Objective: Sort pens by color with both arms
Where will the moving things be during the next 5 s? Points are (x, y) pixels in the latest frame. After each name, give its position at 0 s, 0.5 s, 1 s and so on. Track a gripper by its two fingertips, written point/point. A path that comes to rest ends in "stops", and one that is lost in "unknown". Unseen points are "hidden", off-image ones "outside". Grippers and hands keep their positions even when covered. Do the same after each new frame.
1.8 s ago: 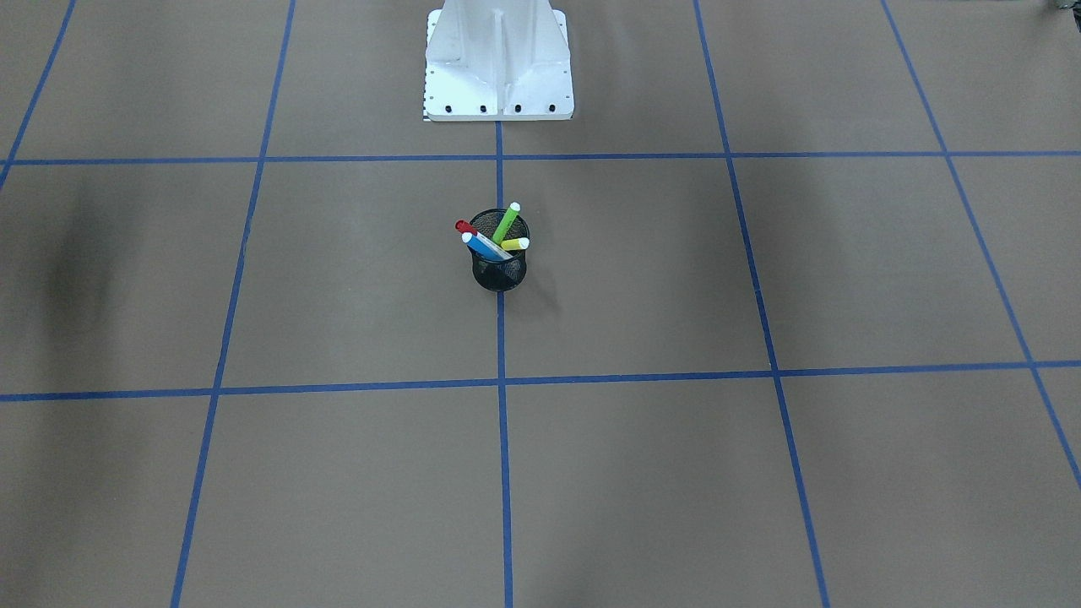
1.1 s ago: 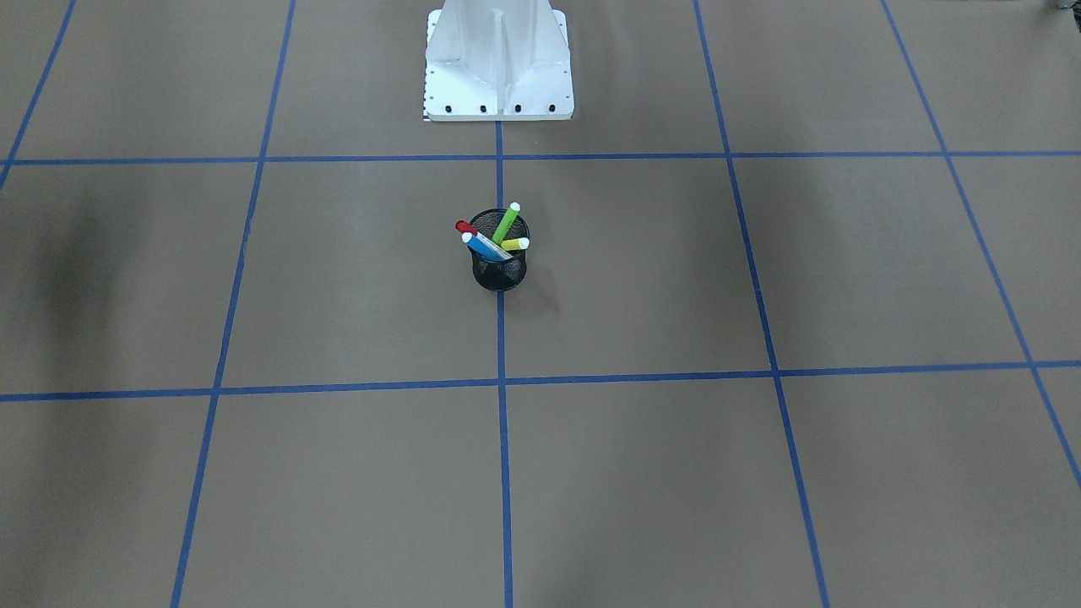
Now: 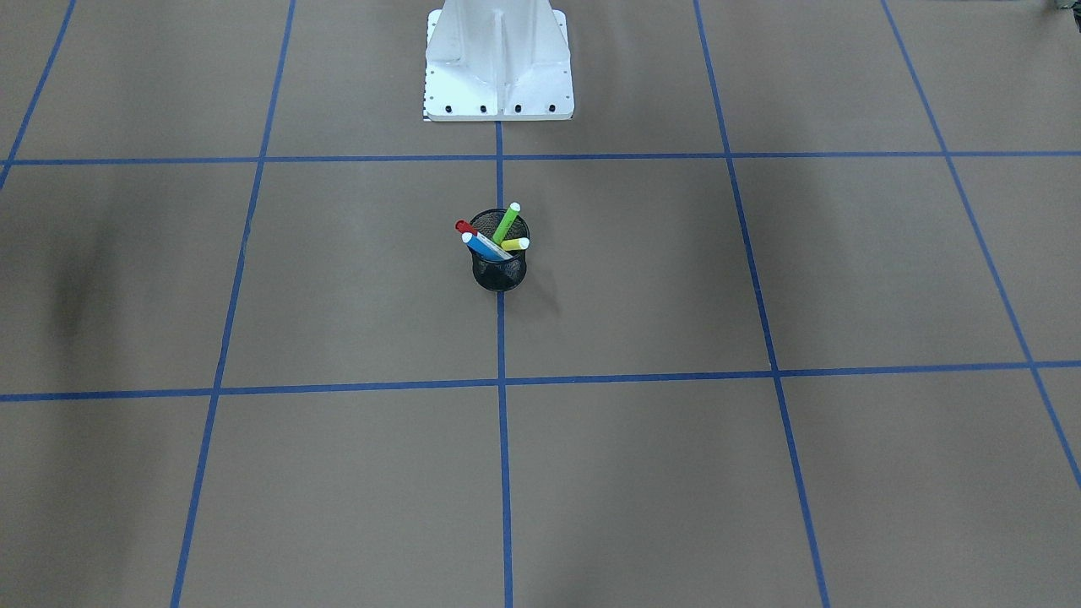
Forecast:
robot's right gripper: outside (167, 344)/(97, 365) (297, 307)/(233, 330) (352, 270)/(291, 296) (384, 250)/(325, 280) (450, 232)/(394, 263) (493, 238)/(438, 261) (483, 253)/(430, 270) (486, 244)/(443, 259) (492, 238)/(456, 252) (491, 241)/(461, 252)

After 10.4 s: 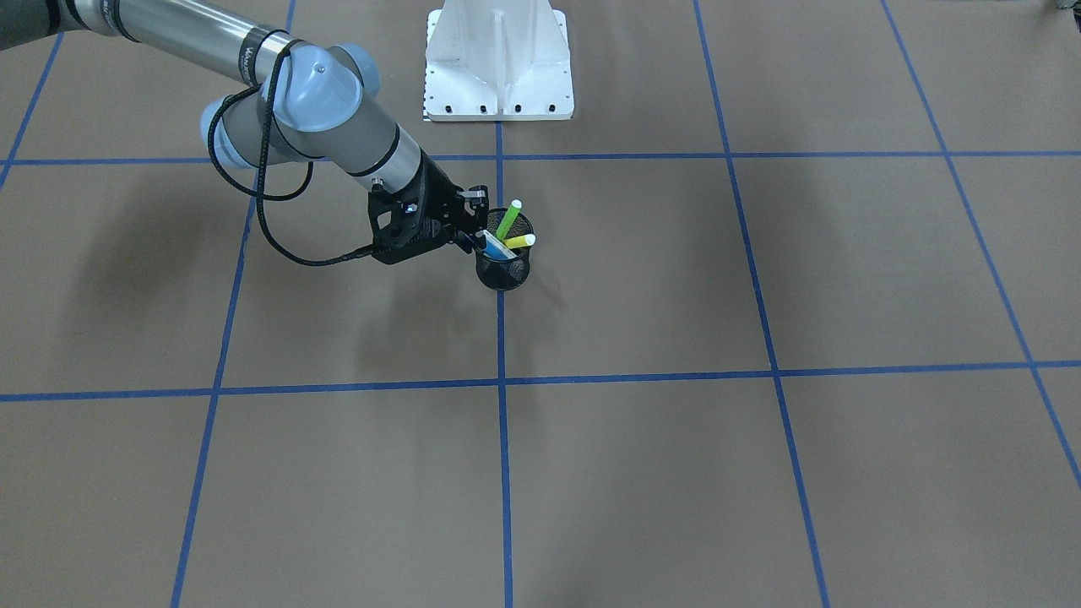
robot's right gripper: (483, 245)/(471, 249) (481, 245)/(474, 248) (485, 243)/(475, 247) (492, 240)/(464, 250) (489, 238)/(463, 248) (487, 237)/(468, 244) (484, 238)/(472, 242) (483, 238)/(473, 242) (485, 237)/(474, 240) (475, 241)/(464, 244) (461, 229)/(450, 233)

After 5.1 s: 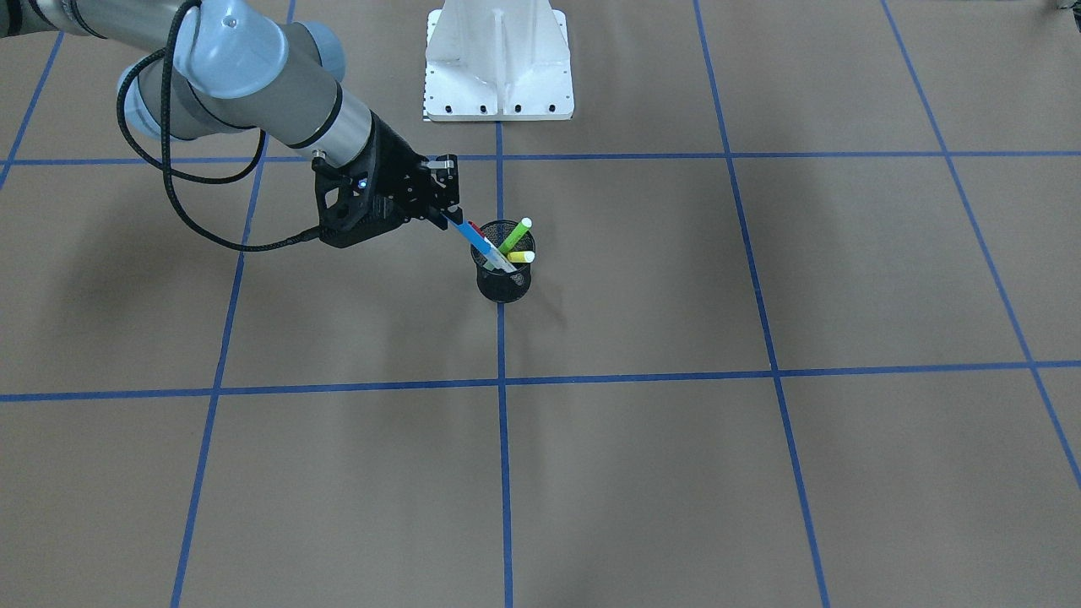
blue pen: (483, 247) (444, 253) (432, 300) (423, 354) (416, 405) (431, 403) (446, 401) (460, 399) stops
robot's left gripper: outside outside outside (952, 179)/(884, 178) (754, 174)/(686, 179) (714, 173)/(645, 177) (675, 189)/(605, 196) (667, 190)/(598, 198) (631, 199)/(562, 212) (574, 221)/(508, 241) (523, 229)/(465, 255)
robot's right gripper: (459, 223)/(448, 227) (431, 221)/(419, 226) (385, 285)/(372, 288) (403, 346)/(389, 348) (416, 374)/(402, 375) (440, 370)/(427, 371) (447, 372)/(434, 373) (454, 367)/(436, 369) (446, 350)/(379, 362) (390, 316)/(319, 338) (374, 290)/(308, 317)

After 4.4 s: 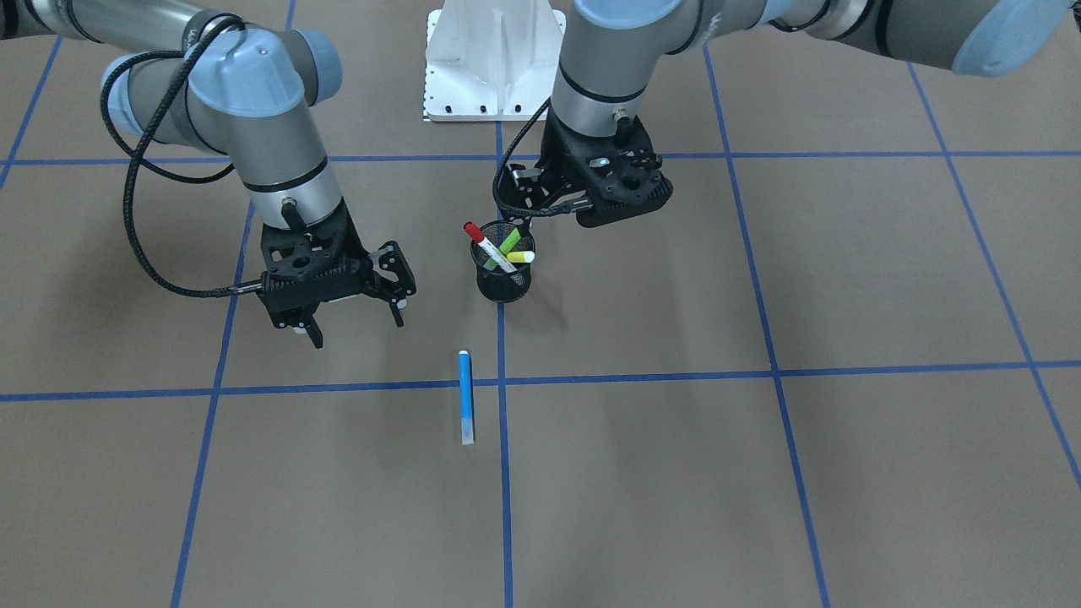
robot's left gripper: (590, 214)/(523, 232) (532, 230)/(473, 254) (505, 234)/(456, 261) (502, 236)/(463, 260) (497, 226)/(462, 248) (491, 221)/(461, 240) (484, 223)/(464, 236) stops
robot's right gripper: (399, 325)/(326, 345) (375, 294)/(309, 321) (373, 287)/(308, 314) stops

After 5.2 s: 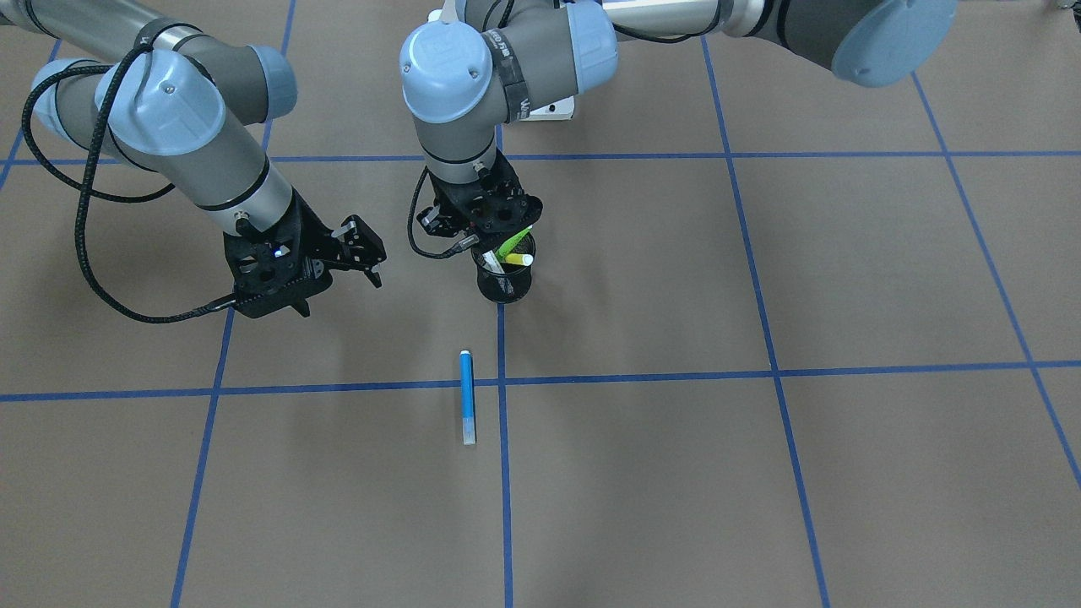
white pen with red cap: (492, 260) (501, 239) (507, 250) (501, 334) (510, 375) (517, 401) (511, 391) stops
robot's left gripper: (480, 227)/(470, 233) (492, 200)/(480, 207) (504, 188)/(491, 195) (501, 290)/(487, 294) (525, 348)/(511, 352) (522, 371)/(508, 374) (532, 360)/(488, 367) (612, 322)/(563, 325) (734, 272)/(683, 272) (787, 266)/(735, 267) (799, 267)/(747, 268)
robot's right gripper: (376, 285)/(312, 312) (377, 284)/(312, 311) (380, 283)/(315, 310) (391, 278)/(328, 306) (396, 275)/(333, 304) (397, 275)/(333, 304) (409, 273)/(345, 300) (462, 264)/(397, 282) (508, 252)/(444, 260) (515, 223)/(452, 221) (516, 210)/(454, 196)

